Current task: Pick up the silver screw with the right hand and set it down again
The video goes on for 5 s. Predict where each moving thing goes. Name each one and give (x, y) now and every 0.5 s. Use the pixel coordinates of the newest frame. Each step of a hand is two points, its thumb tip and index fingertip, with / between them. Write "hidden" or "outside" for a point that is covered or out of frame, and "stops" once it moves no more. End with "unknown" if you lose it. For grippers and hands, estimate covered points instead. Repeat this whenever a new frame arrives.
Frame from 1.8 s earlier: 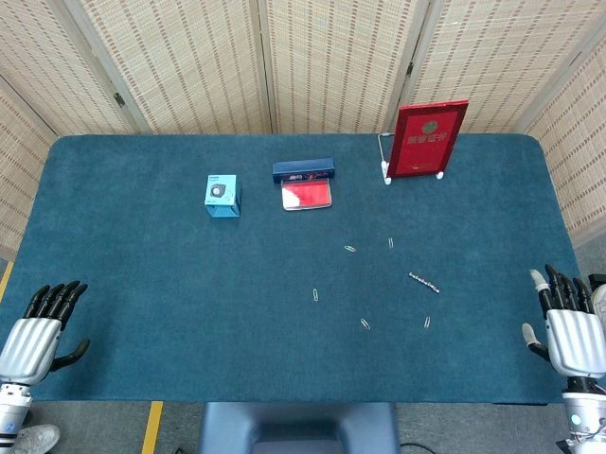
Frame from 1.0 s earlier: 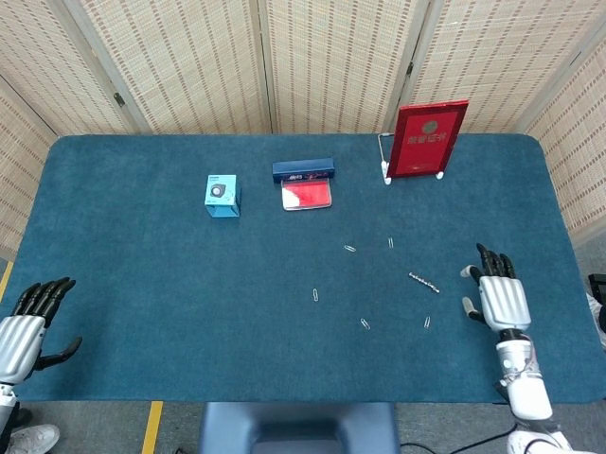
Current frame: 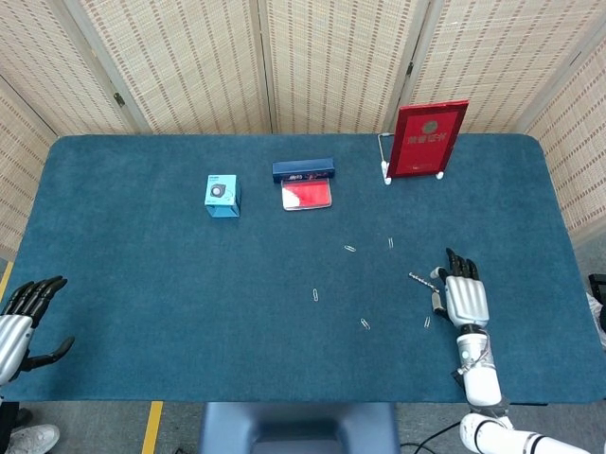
silver screw: (424, 283) (424, 283) (424, 283) (424, 283) (424, 283) (424, 282) (424, 282) (426, 285) (429, 281) (438, 272) (429, 255)
right robot hand: (436, 293)/(432, 275) (434, 291)/(432, 274) (436, 290)/(435, 268) (427, 293)/(425, 268) (435, 292)/(432, 271) (432, 289)/(429, 273) (431, 288)/(428, 279) (433, 288)/(430, 282) (435, 284)/(432, 278) (439, 275)/(437, 269) (427, 257)/(425, 251)

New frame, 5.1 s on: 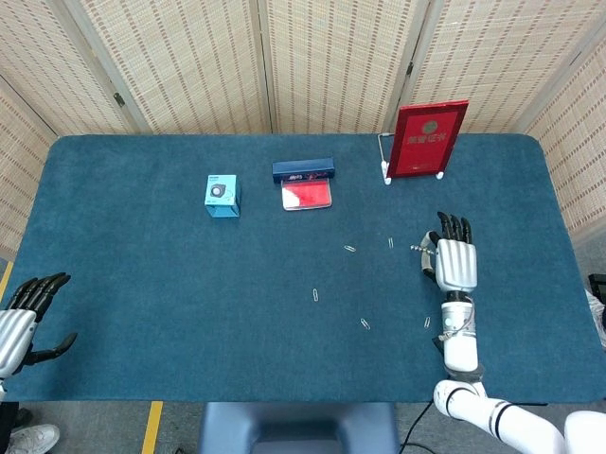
silver screw: (426, 251) (412, 241) (404, 241) (392, 239) (365, 243) (360, 245) (387, 241) (458, 273) (482, 291) (477, 293) (472, 292)
silver paper clip: (391, 243) (391, 243) (389, 242) (376, 238) (348, 243) (344, 247) (370, 239) (441, 267) (465, 285) (465, 300) (464, 306)
silver paper clip: (350, 249) (350, 249) (350, 249) (350, 249) (350, 249) (349, 249) (375, 242) (446, 271) (470, 289) (467, 301) (464, 305)
left robot hand: (77, 334)/(70, 276) (73, 333)/(66, 275) (73, 333)/(67, 275) (75, 334)/(68, 275) (69, 332)/(61, 273) (65, 334)/(56, 275) (65, 334)/(56, 275) (67, 332)/(59, 275) (72, 333)/(66, 277) (75, 334)/(70, 277) (78, 334)/(73, 278)
right robot hand: (424, 253)/(422, 247) (409, 244)/(407, 237) (402, 244)/(400, 237) (389, 242)/(387, 236) (361, 246)/(358, 239) (356, 248)/(354, 241) (384, 244)/(381, 237) (456, 276)/(454, 269) (481, 294)/(479, 287) (486, 299)/(493, 269) (497, 315)/(505, 270)

